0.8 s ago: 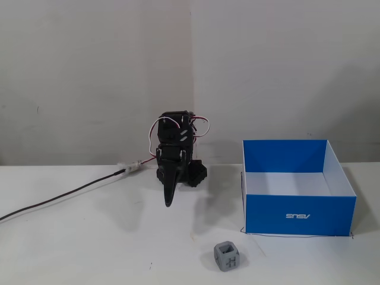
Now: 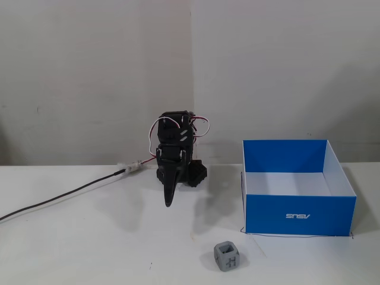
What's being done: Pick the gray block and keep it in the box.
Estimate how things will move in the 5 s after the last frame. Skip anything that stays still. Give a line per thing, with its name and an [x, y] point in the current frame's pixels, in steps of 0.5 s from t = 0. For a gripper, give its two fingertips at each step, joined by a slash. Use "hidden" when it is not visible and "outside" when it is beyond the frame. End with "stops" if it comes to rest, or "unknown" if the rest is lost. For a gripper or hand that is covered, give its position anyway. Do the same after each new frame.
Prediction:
gray block: [227, 256] [227, 256] [227, 256] [227, 256] [227, 256] [225, 250] [220, 237] [249, 195] [286, 146] [264, 182] [264, 182]
gripper: [169, 206]/[169, 206] [175, 209]/[175, 209] [189, 191]/[189, 191] [201, 219]/[206, 221] [220, 240]/[233, 253] [221, 251]/[233, 270] [214, 251]/[218, 260] [246, 180]/[253, 180] [282, 154]/[294, 152] [272, 143]/[273, 143] [211, 155]/[211, 155]

